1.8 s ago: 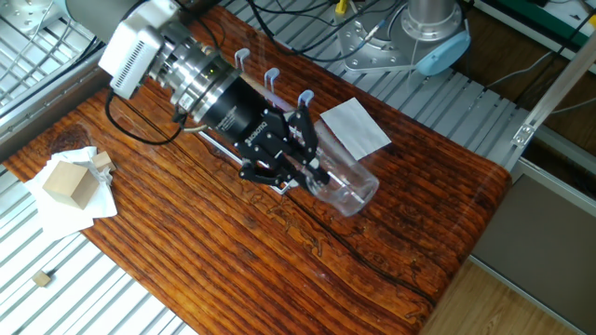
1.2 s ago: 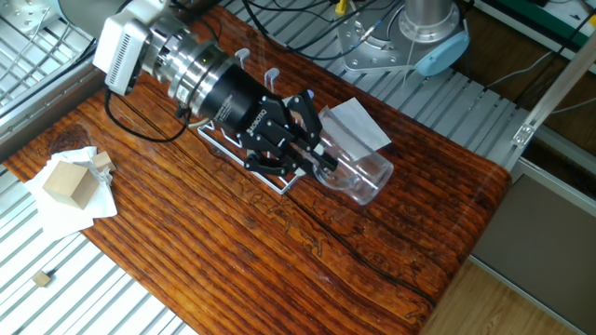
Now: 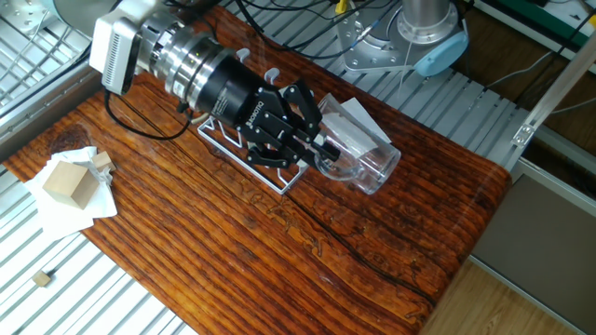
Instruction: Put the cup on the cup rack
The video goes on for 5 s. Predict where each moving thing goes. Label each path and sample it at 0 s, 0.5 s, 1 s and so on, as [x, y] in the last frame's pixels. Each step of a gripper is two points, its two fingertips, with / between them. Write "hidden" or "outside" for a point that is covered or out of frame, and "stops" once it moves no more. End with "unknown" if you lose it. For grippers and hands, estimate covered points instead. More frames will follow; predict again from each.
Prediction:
clear glass cup with handle: [354, 146] [351, 149] [347, 153] [328, 164] [303, 178] [280, 186] [257, 189] [237, 191] [232, 192] [226, 194] [225, 195]
gripper: [338, 143]/[338, 144] [334, 149]/[334, 149] [333, 152]/[332, 152] [316, 172]/[315, 172] [299, 189]/[299, 189] [269, 207]/[269, 207] [242, 211]/[242, 211] [233, 216]/[233, 217] stops

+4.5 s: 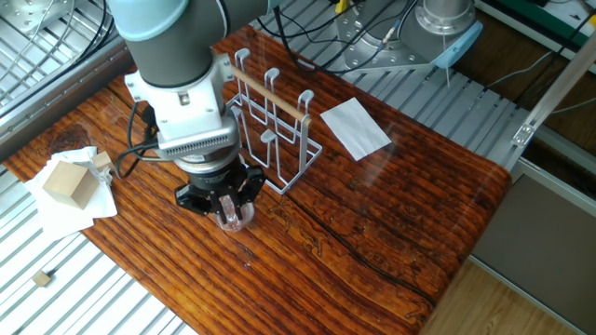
clear glass cup with handle: [226, 194] [225, 195] [223, 195] [222, 195] [219, 194] [215, 192] [214, 193] [214, 195] [209, 199] stops
gripper: [234, 216]/[233, 216] [233, 219]/[233, 219] [233, 219]/[232, 219] [233, 220]/[233, 220] [232, 217]/[231, 217] [231, 215]/[231, 215] [232, 216]/[232, 216] [235, 223]/[235, 224] [232, 224]/[225, 226] [236, 226]/[219, 232] [246, 228]/[217, 240]

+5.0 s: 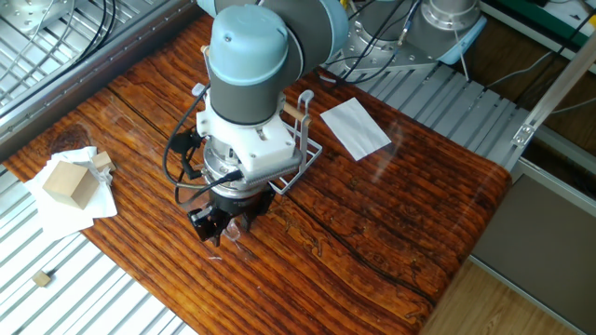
gripper: [246, 228]/[217, 239] [247, 229]/[217, 243] [250, 227]/[218, 242] [245, 220]/[213, 234] [243, 213]/[210, 227] [245, 211]/[212, 226] [242, 209]/[208, 224] [250, 214]/[215, 229] [248, 214]/[215, 230] [245, 211]/[213, 228] [251, 223]/[219, 239]

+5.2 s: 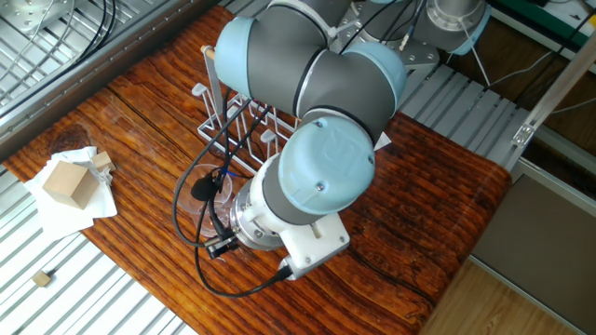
gripper: [254, 228]/[222, 244] [254, 234]/[222, 251] [252, 236]/[221, 253] [250, 235]/[220, 252] [250, 235]/[219, 252] [251, 232]/[220, 249] [252, 229]/[222, 246] [252, 226]/[222, 242] [252, 225]/[223, 241] [252, 223]/[224, 239] [254, 216]/[226, 232]

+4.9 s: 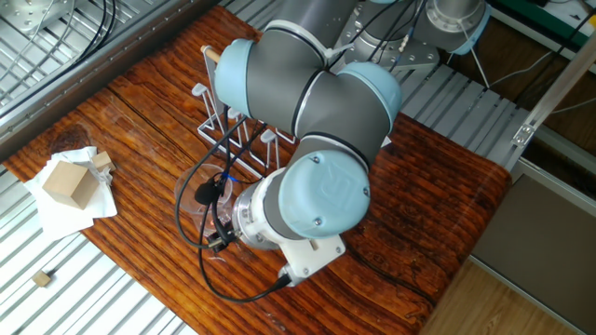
clear glass cup with handle: [210, 203] [210, 203] [210, 203] [210, 203] [211, 204] [223, 197] [222, 196] [236, 197] [250, 202] [264, 207] [278, 214]
gripper: [254, 218]/[226, 233] [255, 213]/[227, 229] [255, 213]/[228, 228] [256, 212]/[229, 227] [255, 213]/[232, 225] [241, 221]/[241, 221] [240, 220]/[239, 221] [251, 223]/[250, 223] [262, 224]/[261, 224] [273, 228]/[272, 228] [285, 232]/[284, 232]

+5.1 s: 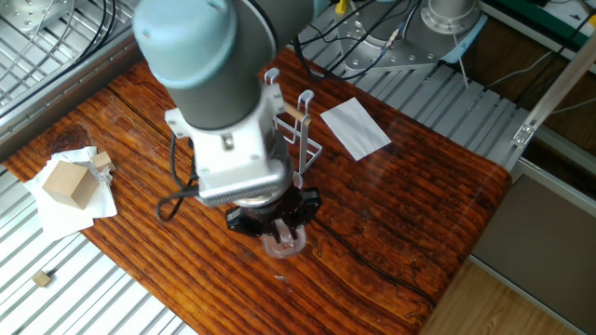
clear glass cup with handle: [280, 215] [292, 215] [294, 206] [298, 196] [302, 187] [304, 181] [302, 176] [287, 179] [268, 186] [244, 195] [230, 202]
gripper: [289, 233]/[289, 233] [299, 232]/[298, 232] [297, 221]/[297, 221] [299, 210]/[299, 210] [300, 199]/[299, 199] [302, 188]/[301, 188] [300, 183]/[300, 183] [290, 186]/[289, 186] [269, 199]/[269, 200] [247, 213]/[247, 214] [233, 224]/[232, 225]

